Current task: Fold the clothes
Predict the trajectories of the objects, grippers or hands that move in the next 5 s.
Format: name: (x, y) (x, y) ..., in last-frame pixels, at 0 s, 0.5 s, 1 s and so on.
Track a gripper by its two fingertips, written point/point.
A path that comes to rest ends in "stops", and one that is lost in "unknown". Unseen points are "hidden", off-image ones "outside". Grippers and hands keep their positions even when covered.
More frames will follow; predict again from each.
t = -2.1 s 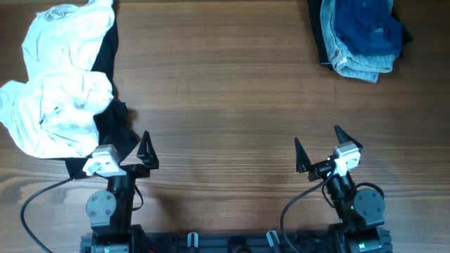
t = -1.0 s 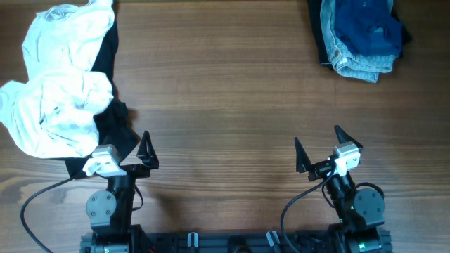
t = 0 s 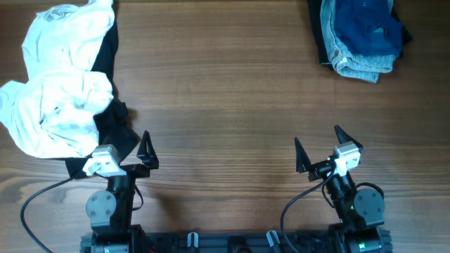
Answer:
white shirt: (62, 86) (62, 86) (62, 86) (62, 86) (62, 86) (62, 86) (62, 86) (62, 86) (62, 86) (60, 82) (58, 76)
robot's left gripper: (110, 136)/(145, 132) (108, 136)/(143, 131) (100, 128)/(137, 121) (89, 96)/(128, 85) (95, 78)/(135, 72) (95, 105)/(130, 98) (76, 120)/(108, 106) (78, 119)/(107, 109) (83, 120)/(104, 112) (93, 115)/(93, 115) (72, 81)/(72, 81)
robot's right gripper: (298, 138)/(334, 127) (298, 138)/(334, 126) (301, 130)/(339, 116) (284, 90)/(319, 77) (259, 72)/(286, 64) (255, 78)/(280, 73) stops

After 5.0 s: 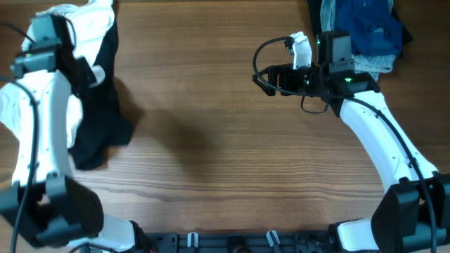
white shirt: (58, 76) (60, 73) (69, 79) (67, 77) (67, 77) (67, 77) (67, 70) (89, 47) (145, 44) (194, 42) (232, 41)
black garment: (93, 100) (88, 83) (88, 86) stops
robot's left gripper: (72, 81)/(72, 81) (34, 54)/(42, 50) (68, 86)/(80, 81) (109, 144)/(119, 138) (105, 141)/(118, 134) (111, 137)/(111, 137) (88, 103)/(88, 103) outside outside outside outside
robot's right gripper: (255, 78)/(280, 73) (255, 78)/(280, 73) (255, 80)/(280, 75) (255, 80)/(281, 75) (255, 80)/(281, 76) (255, 79)/(281, 76) (256, 79)/(281, 75) (258, 74)/(281, 71) (273, 76)/(299, 69) (275, 79)/(300, 65) (270, 53)/(291, 35)

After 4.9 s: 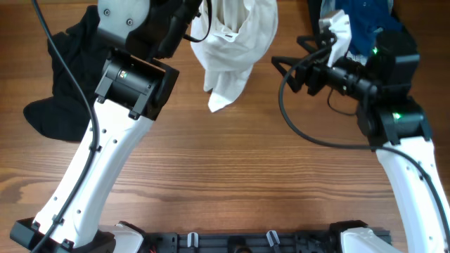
white shirt: (234, 41) (230, 43) (235, 43) (218, 49) (187, 60) (188, 60) (191, 60) (192, 60) (196, 58) (146, 72) (94, 135)
robot's left gripper: outside outside outside outside outside outside outside outside outside outside (53, 17)/(53, 17)
robot's right gripper: (273, 57)/(296, 38) (258, 39)/(269, 25) (273, 33)/(273, 32) (325, 34)/(325, 34) (339, 36)/(339, 36) (269, 54)/(283, 48) (213, 76)/(228, 68) (200, 68)/(217, 59) (240, 43)/(240, 43) (325, 27)/(325, 27) (361, 50)/(361, 50)

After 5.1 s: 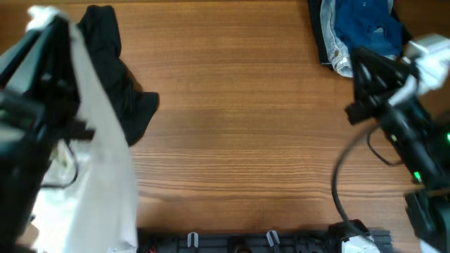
white shirt: (83, 155) (179, 79) (204, 81) (206, 79) (209, 76) (209, 76) (209, 76) (209, 73) (212, 66) (215, 59) (218, 53)
robot's left gripper: (71, 7)/(71, 7) outside outside (191, 13)/(228, 20) (162, 98)/(199, 97) (159, 126)/(185, 119) (168, 126)/(178, 122) (174, 120)/(174, 120) (180, 48)/(180, 48) (184, 47)/(184, 47) (184, 47)/(184, 47)
robot's right gripper: (348, 47)/(348, 47) (316, 48)/(317, 48) (316, 48)/(317, 48) (311, 53)/(312, 52) (283, 73)/(292, 72) (265, 80)/(275, 77) (264, 79)/(275, 76) (264, 79)/(275, 76) (245, 86)/(256, 83) (220, 74)/(241, 70) (203, 55)/(219, 60)

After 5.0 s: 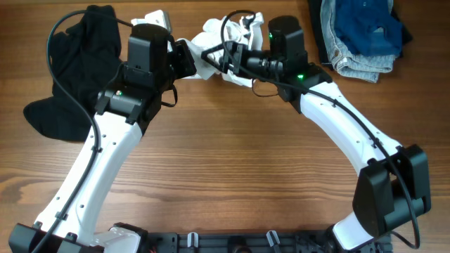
white shirt: (218, 53) (218, 53) (219, 54) (226, 66) (232, 65) (235, 62) (234, 60) (234, 60) (236, 61) (246, 59) (269, 71)
robot's left gripper: (184, 47)/(184, 47) (184, 48)/(184, 48) (183, 55)/(188, 53) (171, 87)/(185, 84) (207, 97)/(224, 96) (240, 102)/(263, 114) (223, 100)/(245, 97) (230, 88)/(243, 75) (236, 95)/(236, 95) (210, 61)/(210, 61) (163, 29)/(163, 29)
robot's right gripper: (203, 55)/(219, 60) (205, 65)/(216, 69) (214, 69)/(215, 69) (255, 63)/(256, 63) (258, 56)/(259, 56) (265, 48)/(265, 48) (264, 46)/(264, 46) (264, 47)/(264, 47) (264, 47)/(264, 47) (286, 51)/(287, 51) (310, 56)/(311, 56)

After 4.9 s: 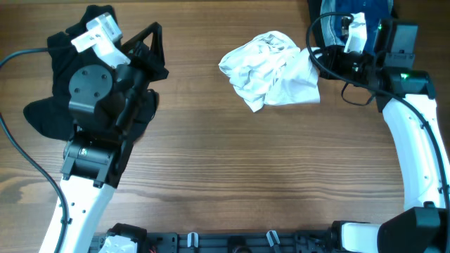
white shirt: (271, 72) (259, 70) (257, 68) (257, 68) (258, 68) (259, 68) (260, 68) (256, 67) stops
robot's left gripper: (157, 26)/(157, 26) (207, 56)/(207, 56) (225, 88)/(246, 80) (236, 85)/(253, 71) (248, 85)/(258, 68) (268, 98)/(275, 82) (263, 88)/(270, 74) (251, 100)/(268, 106) (258, 92)/(273, 97) (261, 92)/(282, 95) (256, 83)/(278, 85)
robot's right gripper: (311, 55)/(311, 55) (289, 51)/(289, 51) (283, 47)/(283, 47) stops

